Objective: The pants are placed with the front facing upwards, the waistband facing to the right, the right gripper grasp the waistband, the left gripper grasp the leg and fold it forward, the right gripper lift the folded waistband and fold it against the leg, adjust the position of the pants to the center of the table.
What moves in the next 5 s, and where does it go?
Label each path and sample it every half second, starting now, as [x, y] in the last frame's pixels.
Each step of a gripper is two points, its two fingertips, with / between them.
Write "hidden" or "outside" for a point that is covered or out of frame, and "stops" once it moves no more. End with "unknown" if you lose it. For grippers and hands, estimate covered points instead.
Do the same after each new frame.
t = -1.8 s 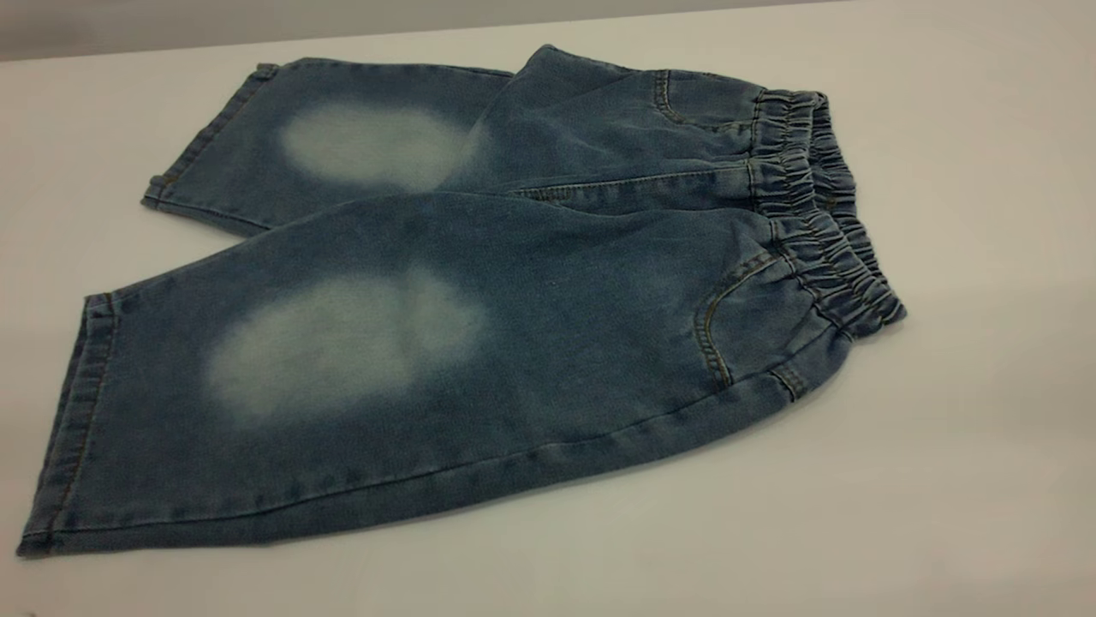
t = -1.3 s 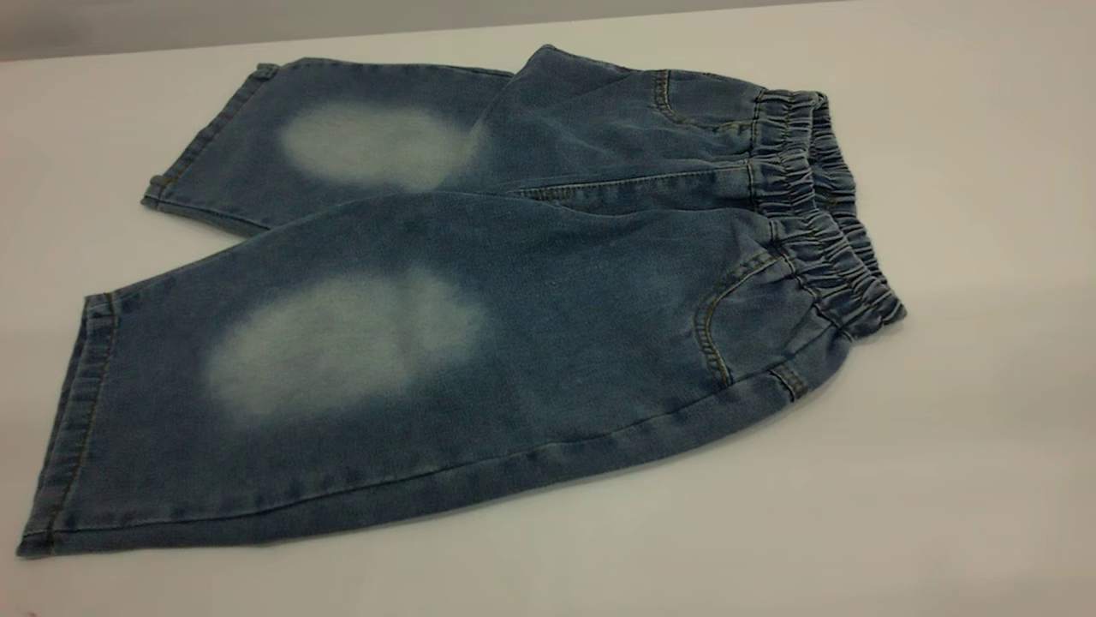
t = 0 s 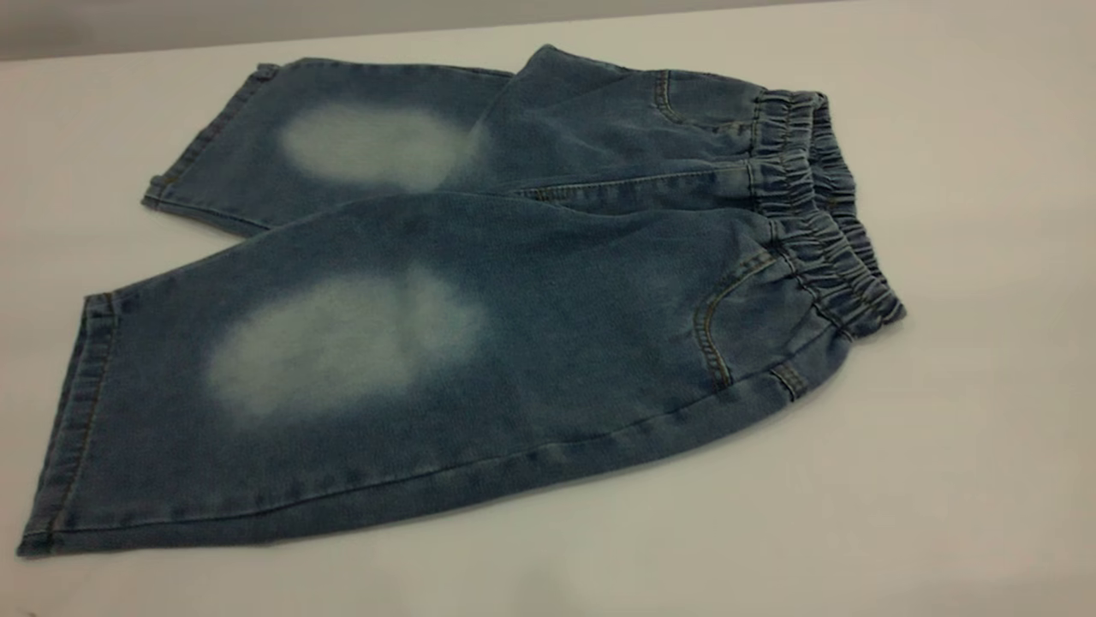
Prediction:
robot's right gripper: outside outside outside [1063, 7]/outside [968, 113]/[1045, 134] [921, 223]/[988, 242] [885, 292]/[942, 311] [864, 305]/[918, 324] [849, 314]/[901, 334] [806, 295]/[851, 320] [786, 280]/[828, 307]

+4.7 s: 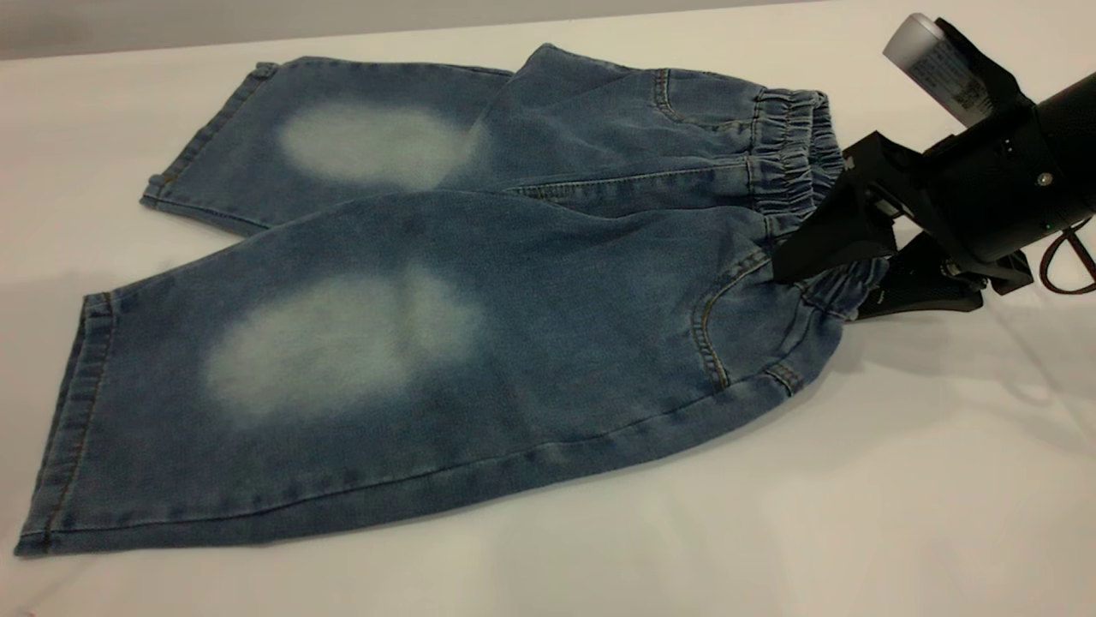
robot's left gripper: outside outside outside outside outside outside outside/[14, 481] outside/[30, 529] outside/[52, 547] outside/[70, 535] [7, 510]/[80, 530]
robot's right gripper: [790, 282]/[833, 309] [787, 280]/[828, 306] [806, 293]/[810, 295] stops

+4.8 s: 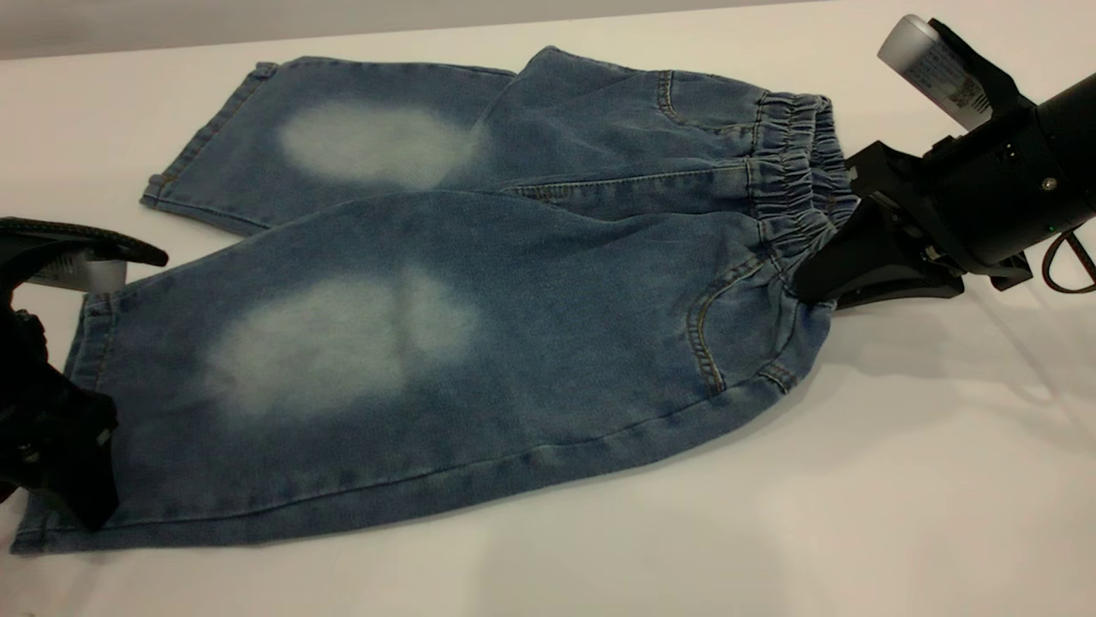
blue denim pants: [450, 291] [450, 291] [449, 293] [451, 275] [453, 255] [462, 224] [464, 168] [456, 145] [462, 129] [471, 113] [471, 112]
robot's left gripper: [3, 509]/[74, 531] [9, 522]/[81, 542] [19, 550]/[69, 563] [52, 503]/[59, 504] [56, 382]/[63, 382] [58, 194]/[66, 193] [71, 90]/[80, 89] [92, 49]/[101, 48] [160, 31]/[167, 30] outside outside
robot's right gripper: [809, 299]/[814, 302] [809, 299]/[814, 301] [808, 298]/[812, 301] [807, 297]/[812, 299] [802, 272]/[807, 274] [807, 181]/[812, 184] [802, 99]/[806, 102] [799, 56]/[803, 59] [822, 83]/[827, 85] [816, 45]/[821, 47] [816, 51]/[823, 54]

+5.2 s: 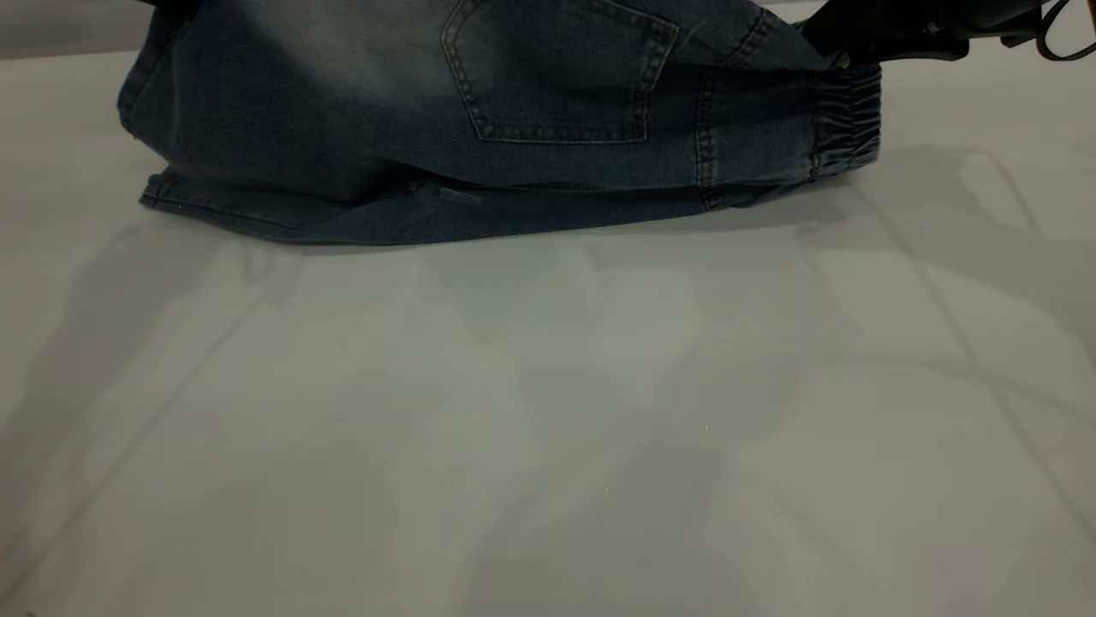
blue denim pants: [471, 111] [471, 110] [466, 110] [439, 115] [451, 125] [468, 132] stops
robot's left gripper: [202, 1]/[209, 1] [202, 9]/[209, 9] [190, 8]/[197, 8] [169, 29]/[176, 29] [147, 19]/[195, 21] [159, 30]/[216, 22] [171, 21]/[226, 12] outside stops
robot's right gripper: [812, 49]/[825, 55] [807, 41]/[851, 59] [826, 39]/[880, 58] [825, 36]/[879, 56] [823, 36]/[877, 56] [814, 28]/[867, 52] [830, 8]/[872, 49] [848, 71]/[874, 122] [835, 107]/[859, 157] [826, 97]/[847, 147] [787, 90]/[808, 139]

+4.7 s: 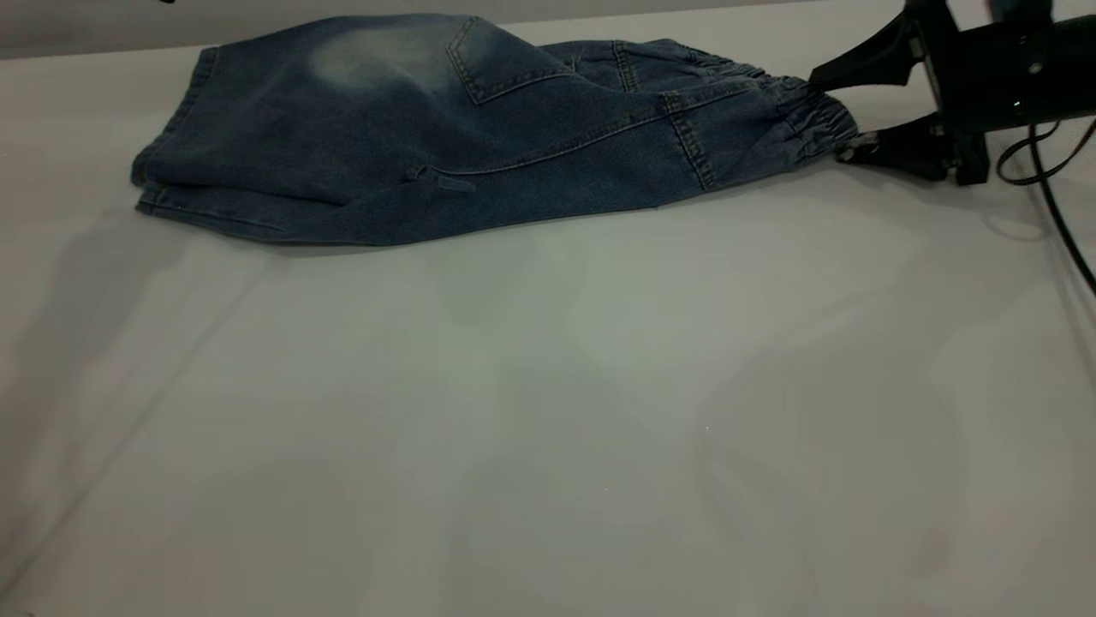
blue denim pants: [468, 132] [467, 130] [466, 130] [467, 130] [468, 127] [464, 121] [443, 114] [411, 123] stops
robot's left gripper: outside outside outside outside [430, 85]/[478, 86] [438, 117]/[483, 132] [443, 148]/[487, 163] [443, 147]/[487, 162] [440, 49]/[487, 63] outside/[394, 8] [298, 19]/[349, 37]
robot's right gripper: [815, 95]/[836, 144] [764, 82]/[786, 130] [753, 105]/[761, 119] [756, 105]/[761, 113] [761, 88]/[766, 96] [760, 55]/[765, 63] outside outside outside stops

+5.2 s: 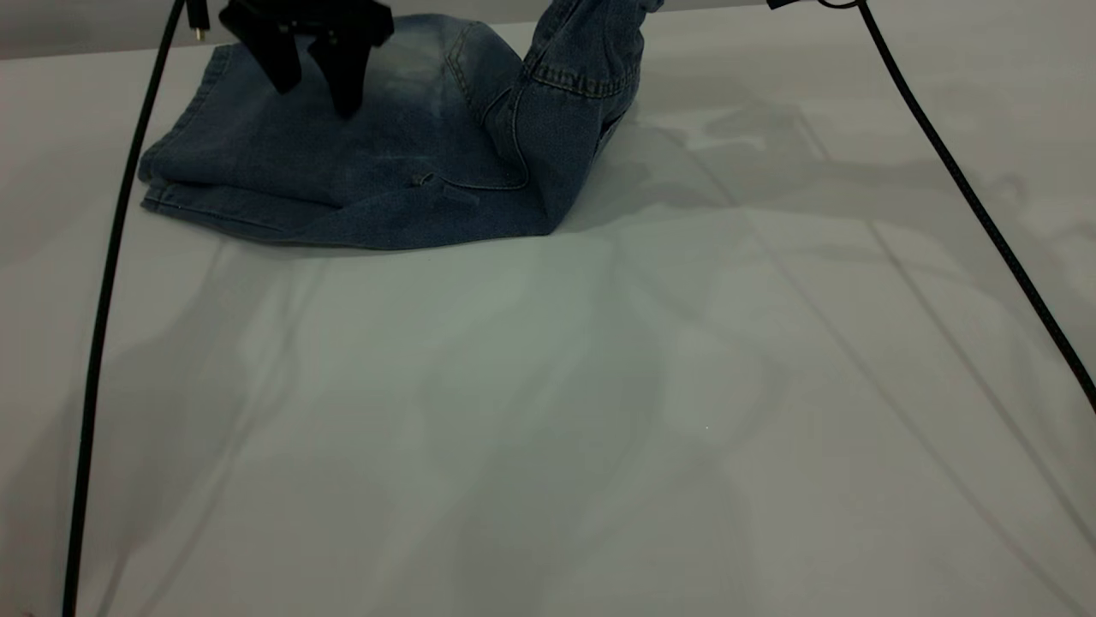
blue denim pants: [411, 123] [390, 121] [370, 119] [360, 120] [358, 122] [355, 124] [355, 126] [356, 127] [350, 129] [342, 132] [339, 134]
robot's left gripper: [287, 75]/[337, 93] [299, 139]/[346, 157] [301, 144]/[347, 162] [301, 145]/[347, 163] [266, 47]/[316, 65] outside outside outside outside stops
robot's right gripper: outside outside outside outside outside outside outside outside outside outside/[283, 2] outside/[282, 15]

